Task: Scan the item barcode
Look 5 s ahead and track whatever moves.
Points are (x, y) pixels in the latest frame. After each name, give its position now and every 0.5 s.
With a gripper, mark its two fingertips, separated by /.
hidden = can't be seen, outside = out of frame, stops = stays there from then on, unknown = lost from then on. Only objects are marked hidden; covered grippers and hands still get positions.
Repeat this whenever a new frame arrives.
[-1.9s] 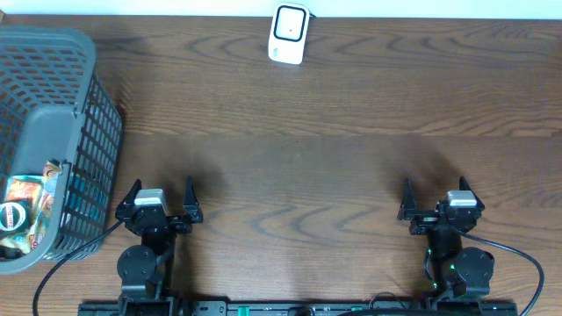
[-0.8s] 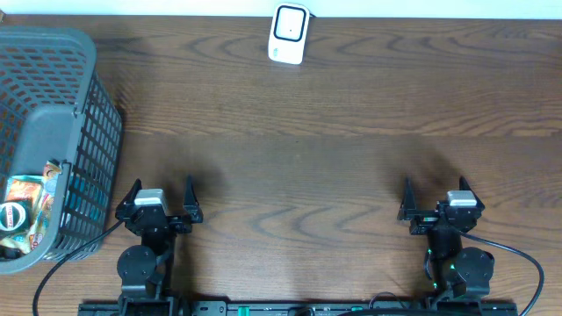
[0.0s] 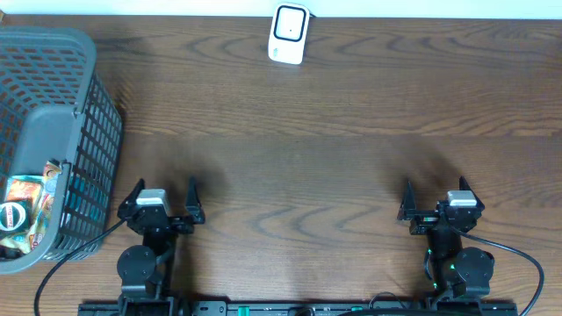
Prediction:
robot's left gripper: (144, 180)/(190, 178) (138, 164)/(194, 176) (73, 115)/(146, 117) outside/(20, 6) outside outside outside/(12, 175) (2, 232)/(12, 192) (7, 233)/(16, 194) (10, 233)/(20, 194) (16, 225)/(25, 199)

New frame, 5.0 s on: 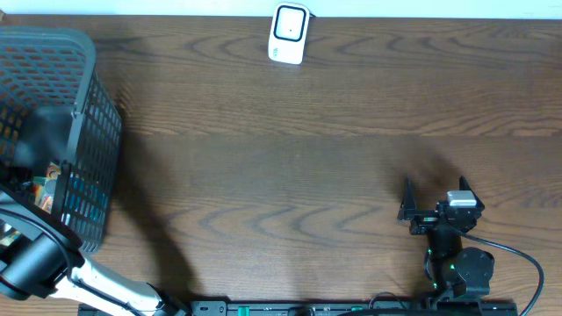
robot's left gripper: (16, 225)/(25, 199) outside outside (198, 24)/(217, 3) (290, 90)/(315, 83) (316, 116)/(340, 113) (312, 112)/(345, 109) (221, 28)/(261, 14) outside outside outside/(37, 186)

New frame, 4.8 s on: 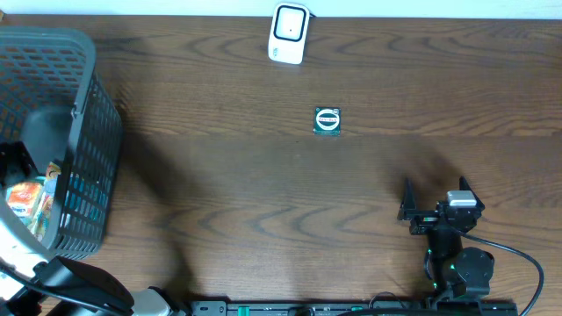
pale yellow snack bag: (40, 213) (40, 213) (40, 213) (40, 212) (43, 196) (51, 190) (54, 191) (54, 191) (54, 191) (53, 192) (51, 188)
robot's left gripper: outside/(25, 171) (7, 212)/(50, 201) (32, 220)/(63, 210) (34, 213)/(55, 206) (41, 201)/(42, 201) outside outside (22, 198)/(58, 168) (34, 199)/(70, 172) (44, 218)/(78, 193) (51, 203)/(54, 201)

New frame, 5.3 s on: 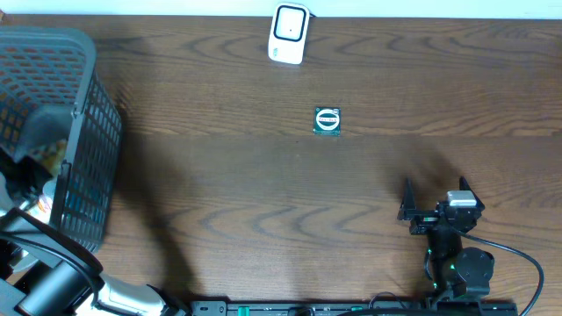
pale yellow snack bag: (50, 182) (53, 162) (53, 162) (53, 161) (53, 160) (47, 155) (23, 129) (10, 104) (26, 143) (13, 136) (21, 129)
light teal wipes packet: hidden (23, 199) (23, 199) (23, 199) (23, 199) hidden (28, 180) hidden (25, 156) (10, 152) (19, 140)
robot's left gripper: (41, 189)/(43, 188) outside outside/(0, 96) (28, 145)/(58, 117) (41, 176)/(67, 152) (51, 164)/(54, 161) outside outside outside outside outside

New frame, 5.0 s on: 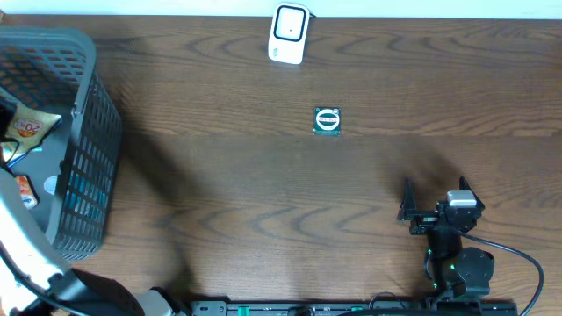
pale yellow snack bag: (22, 129) (38, 145) (49, 134) (51, 132) (52, 133) (54, 136) (44, 133) (36, 103) (136, 59) (212, 67) (272, 109)
light teal wipes packet: (19, 139) (38, 164) (39, 166) (40, 166) (40, 167) (40, 168) (39, 168) (36, 171) stops
small orange packet: (18, 193) (19, 194) (20, 198) hidden hidden hidden hidden hidden (18, 205) stops
robot's left gripper: outside (6, 135)/(14, 122) outside (21, 153)/(40, 124) (43, 137)/(58, 109) (62, 155)/(75, 132) (59, 144)/(61, 140) outside (89, 12)/(93, 9) (258, 75)/(262, 74) (274, 107)/(288, 106)

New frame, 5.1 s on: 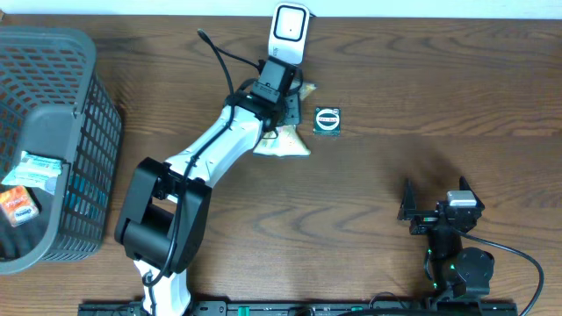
pale yellow snack bag: (284, 118) (293, 107) stops
light teal wipes packet: (33, 171) (33, 171) (33, 171) (33, 171) (33, 171) (33, 171) (30, 159) (15, 98) (0, 38) (206, 22) (246, 83)
robot's left gripper: (273, 106)/(298, 105) (224, 39)/(260, 31) outside outside/(10, 111) (16, 183)/(36, 145) (33, 190)/(49, 153) (41, 178)/(49, 159) (18, 155)/(22, 142) outside (209, 26)/(221, 23) (240, 85)/(250, 84)

